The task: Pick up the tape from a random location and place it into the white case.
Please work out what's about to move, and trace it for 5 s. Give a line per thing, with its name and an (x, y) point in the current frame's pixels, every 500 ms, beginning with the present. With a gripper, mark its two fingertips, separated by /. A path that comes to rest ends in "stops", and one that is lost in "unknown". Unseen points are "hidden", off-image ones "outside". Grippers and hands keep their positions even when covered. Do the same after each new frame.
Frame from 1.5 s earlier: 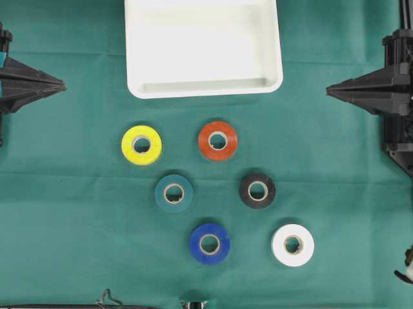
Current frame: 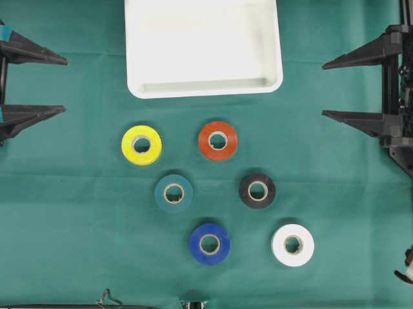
robot's left gripper: (69, 58)/(64, 118) (71, 80)/(59, 140) (79, 84)/(68, 144) (157, 91)/(148, 152) (231, 99)/(224, 160) (233, 99)/(228, 159) (242, 109)/(238, 166) (238, 109)/(236, 164) (237, 109)/(236, 164) (236, 110)/(234, 164) (237, 117)/(236, 168)

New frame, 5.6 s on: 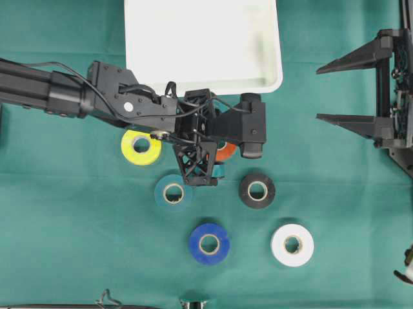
red tape roll: (217, 141) (217, 141) (217, 141) (217, 142) (216, 144) (215, 146) (214, 144) (217, 140) (207, 138) (206, 138) (210, 131)
robot's left gripper: (224, 130)/(224, 174) (221, 141)/(220, 182) (221, 142)/(220, 183) (220, 158)/(220, 168) (219, 160)/(219, 169) (217, 161)/(217, 170) (221, 152)/(220, 163) (228, 146)/(227, 158) (225, 140)/(224, 153) stops

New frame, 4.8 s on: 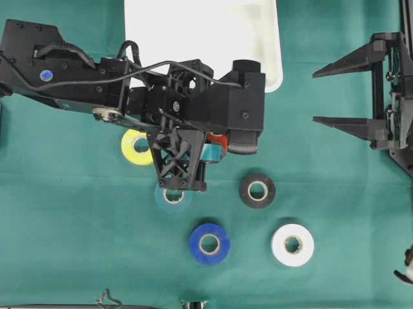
red tape roll: (206, 138) (215, 119) (204, 41) (199, 16) (200, 15) (202, 14) (200, 22) (190, 25) (190, 35) (190, 38) (194, 46)
robot's left gripper: (225, 139)/(224, 153) (225, 125)/(224, 138) (211, 52)/(213, 64) (206, 26)/(209, 37) (211, 25)/(214, 36) (210, 24)/(214, 35) (207, 31)/(210, 42) (198, 34)/(202, 43) (199, 43)/(202, 52) (199, 45)/(202, 54) (203, 34)/(214, 72)

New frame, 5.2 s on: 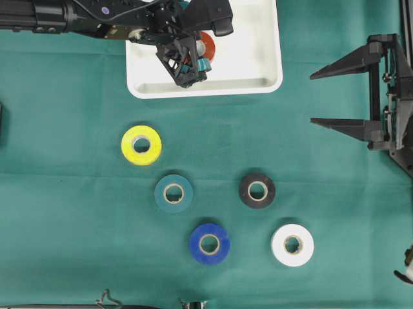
robot's left gripper: (203, 33)/(214, 72) (202, 26)/(213, 66) (200, 3)/(213, 49) (208, 36)/(216, 84) (203, 68)/(205, 117) (161, 57)/(163, 110) (114, 55)/(115, 109) (97, 70)/(98, 118) (93, 73)/(94, 121) stops
robot's right gripper: (315, 126)/(313, 72) (315, 126)/(313, 72) (315, 126)/(313, 72) (315, 126)/(313, 73) (315, 126)/(313, 73) (316, 126)/(314, 73) (316, 126)/(314, 73) (316, 126)/(313, 73) (315, 128)/(313, 76) (320, 149)/(313, 97) (326, 167)/(314, 115)

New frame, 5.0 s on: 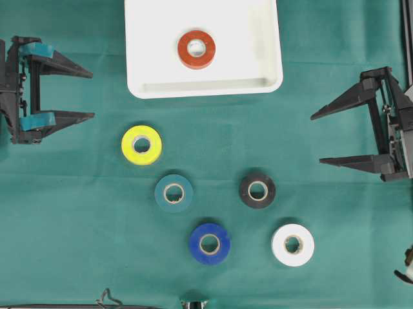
robot's right gripper: (326, 167)/(314, 115) (307, 187)/(292, 136) (281, 198)/(266, 147) (274, 196)/(263, 146) (271, 195)/(264, 147) (270, 196)/(262, 147) (266, 197)/(260, 149) (257, 201)/(253, 158) (253, 201)/(250, 160) (252, 190)/(250, 170) (252, 187)/(251, 174)

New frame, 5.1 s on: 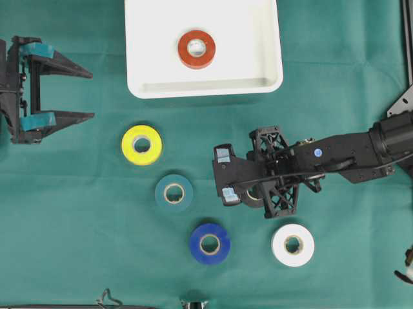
black tape roll: (257, 190) (261, 189) (272, 185) (279, 182) (278, 177) (277, 173) (272, 113) (277, 53) (274, 31) (255, 27) (246, 24)
robot's right gripper: (252, 187)/(251, 174) (260, 183)/(259, 168) (273, 177)/(272, 161) (280, 174)/(279, 157) (280, 173)/(279, 157) (276, 164)/(275, 147) (268, 102)/(270, 86) (277, 39)/(282, 24) (276, 22)/(281, 8) (246, 16)/(251, 2) (244, 15)/(250, 1)

